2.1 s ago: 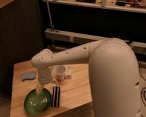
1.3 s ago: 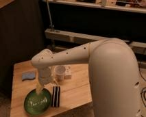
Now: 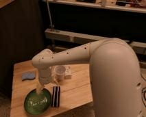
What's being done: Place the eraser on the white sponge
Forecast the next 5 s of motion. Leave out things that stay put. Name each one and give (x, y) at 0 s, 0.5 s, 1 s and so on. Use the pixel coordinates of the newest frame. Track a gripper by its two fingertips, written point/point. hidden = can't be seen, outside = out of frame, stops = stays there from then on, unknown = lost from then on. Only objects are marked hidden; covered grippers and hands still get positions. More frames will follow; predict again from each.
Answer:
black and white striped eraser: (56, 97) (56, 97) (56, 97) (56, 97) (56, 97) (56, 97) (56, 97) (56, 97) (56, 97) (53, 93) (44, 83)
robot's right gripper: (38, 93)/(55, 84) (48, 86)/(64, 80) (49, 87)/(65, 82) (48, 87)/(64, 82) (50, 86)/(65, 83) (50, 87)/(66, 84) (50, 88)/(65, 85) (51, 89)/(62, 87) (54, 90)/(57, 90) (52, 86)/(55, 85) (42, 75)/(45, 75)

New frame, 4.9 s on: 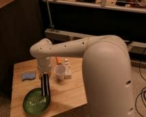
black and white striped eraser: (45, 84) (37, 77) (31, 71) (31, 73) (31, 75) (32, 76) (33, 76) (33, 77) (33, 76) (33, 75) (34, 75)
robot's right gripper: (44, 77)/(47, 76) (34, 68)/(37, 68) (29, 65)/(32, 65) (29, 69)/(32, 68) (29, 70)/(32, 70) (31, 71)/(34, 70) (31, 71)/(34, 70) (32, 71)/(35, 70) (37, 70)/(39, 71) (38, 70)/(41, 71) (40, 69)/(42, 71)

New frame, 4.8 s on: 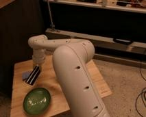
black and white striped eraser: (33, 75) (34, 74) (35, 74) (35, 74) (35, 74) (35, 74) (35, 74) (36, 75) (32, 73) (29, 72) (30, 72)
robot's right gripper: (38, 70)/(40, 71) (40, 69)/(42, 70) (40, 69)/(42, 70) (40, 69)/(42, 70) (41, 69)/(42, 70) (41, 69)/(42, 70) (41, 69)/(42, 70) (39, 69)/(42, 70) (36, 67)/(38, 68) (34, 66)/(36, 66) (35, 68)/(37, 69)

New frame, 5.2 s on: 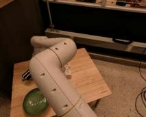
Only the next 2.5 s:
black and white striped eraser: (30, 72) (30, 71) (27, 71) (27, 70) (26, 71) (25, 72)
robot's right gripper: (35, 68)/(37, 69) (35, 68)/(37, 69) (33, 66)/(35, 68) (32, 66)/(34, 67) (31, 67)/(34, 68) (30, 68)/(32, 69)

